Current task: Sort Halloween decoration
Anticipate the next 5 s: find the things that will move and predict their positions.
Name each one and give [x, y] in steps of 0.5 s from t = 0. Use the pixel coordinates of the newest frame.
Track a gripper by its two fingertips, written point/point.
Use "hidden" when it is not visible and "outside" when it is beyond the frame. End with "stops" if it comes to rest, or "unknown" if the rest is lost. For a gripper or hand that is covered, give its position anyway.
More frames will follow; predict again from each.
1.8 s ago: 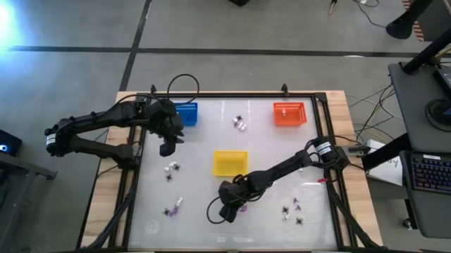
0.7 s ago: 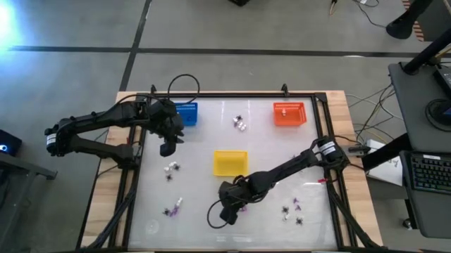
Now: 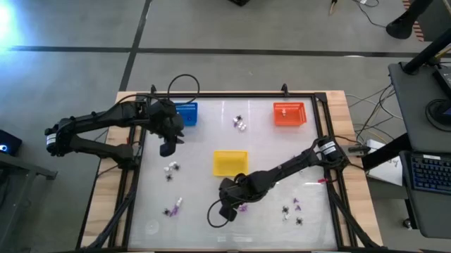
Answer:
robot's left gripper: [183, 137]/[183, 143] [182, 151]/[181, 156] [188, 170]/[186, 174] [200, 184]/[197, 188] [211, 192]/[208, 196] [216, 192]/[214, 196] [216, 196]/[215, 198] [216, 197]/[216, 197] [215, 197]/[215, 197] [218, 195]/[218, 195] [219, 203]/[219, 203]
robot's right gripper: [228, 201]/[228, 201] [228, 201]/[228, 201] [224, 192]/[224, 192] [220, 188]/[220, 188] [218, 186]/[218, 186] [217, 188]/[217, 187] [217, 188]/[217, 188] [217, 188]/[217, 188] [220, 185]/[220, 185] [226, 181]/[226, 181] [229, 180]/[229, 180]

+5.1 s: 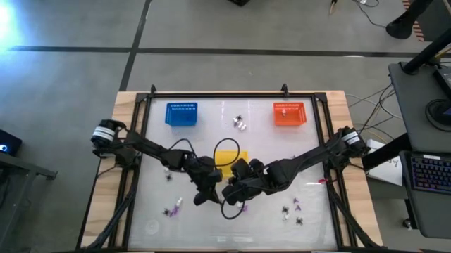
yellow basket: [231, 164] [233, 167] [237, 157] stops
robot's left gripper: [219, 203]/[219, 203] [221, 207]/[221, 207] [225, 204]/[225, 204] [225, 202]/[224, 206] [218, 191]/[217, 196] [204, 168]/[204, 173] [195, 159]/[196, 164] [194, 159]/[195, 164] [189, 158]/[190, 162] [178, 156]/[179, 160] [176, 158]/[178, 165]
robot's right gripper: [230, 179]/[230, 179] [230, 177]/[230, 177] [231, 179]/[231, 179] [231, 181]/[231, 181] [244, 170]/[244, 170] [242, 152]/[242, 152] [241, 152]/[241, 152] [241, 154]/[241, 153] [240, 155]/[241, 152] [227, 149]/[229, 145] [231, 143]/[233, 139]

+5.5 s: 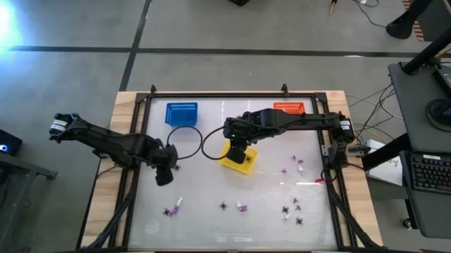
robot's left gripper: [167, 164]/[169, 170] [165, 169]/[167, 175] [165, 166]/[167, 172] [165, 162]/[168, 168] [165, 169]/[166, 173] [166, 171]/[167, 171] [170, 170]/[170, 170] [183, 159]/[183, 159] [197, 154]/[197, 154] [203, 153]/[203, 153] [203, 153]/[203, 153]
robot's right gripper: [234, 143]/[235, 139] [235, 143]/[236, 140] [236, 144]/[238, 140] [236, 144]/[238, 140] [237, 144]/[238, 140] [237, 144]/[238, 140] [237, 144]/[239, 140] [237, 149]/[238, 145] [216, 160]/[216, 156] [210, 155]/[211, 151] [206, 156]/[207, 151]

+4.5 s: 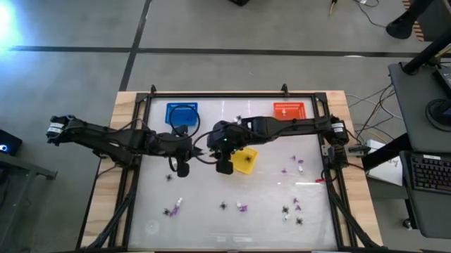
small white skull: [204, 155] [204, 155] hidden hidden hidden hidden hidden hidden hidden hidden [285, 119]
robot's left gripper: [203, 153]/[203, 153] [203, 153]/[203, 153] [204, 152]/[204, 153] [205, 153]/[205, 153] [203, 152]/[203, 155] [198, 150]/[199, 156] [189, 142]/[189, 147] [182, 131]/[183, 136] [179, 125]/[181, 130] stops
robot's right gripper: [210, 155]/[211, 151] [206, 156]/[207, 151] [205, 156]/[206, 152] [206, 152]/[206, 152] [210, 148]/[211, 147] [235, 135]/[235, 135] [255, 124]/[255, 123] [271, 109]/[271, 109] [284, 113]/[284, 112] [285, 111]/[288, 109] [285, 112]/[290, 109]

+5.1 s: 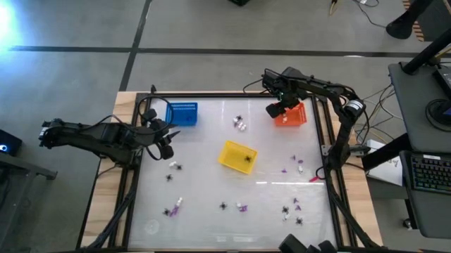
robot's left gripper: [177, 126]/[180, 131] [178, 128]/[180, 132] [178, 131]/[179, 136] [177, 132]/[179, 137] [179, 139]/[180, 144] [171, 161]/[170, 167] [169, 175]/[169, 180] [174, 182]/[174, 187] [169, 196]/[171, 200] [172, 204]/[173, 209] [174, 207]/[176, 211]
robot's right gripper: [284, 113]/[289, 110] [276, 118]/[281, 115] [267, 138]/[272, 135] [255, 161]/[259, 158] [246, 176]/[251, 172] [245, 175]/[250, 171] [245, 174]/[250, 170] [246, 174]/[250, 170] stops

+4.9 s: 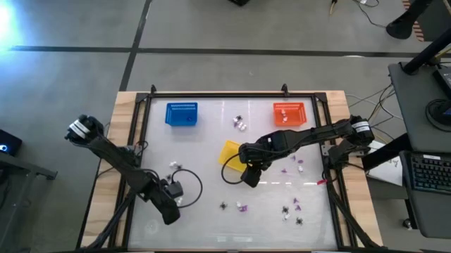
robot's left gripper: [174, 207]/[176, 211] [173, 206]/[175, 210] [174, 206]/[175, 208] [176, 208]/[176, 208] [176, 208]/[176, 208] [182, 179]/[182, 179] [185, 143]/[185, 143] [177, 124]/[177, 124] [179, 115]/[179, 115] [186, 113]/[186, 113] [180, 115]/[183, 118]
robot's right gripper: [249, 174]/[252, 169] [250, 174]/[253, 169] [250, 174]/[253, 169] [250, 174]/[253, 169] [250, 174]/[253, 169] [250, 175]/[252, 169] [249, 174]/[252, 168] [246, 163]/[250, 158] [244, 155]/[248, 151] [244, 153]/[249, 149] [244, 151]/[249, 147]

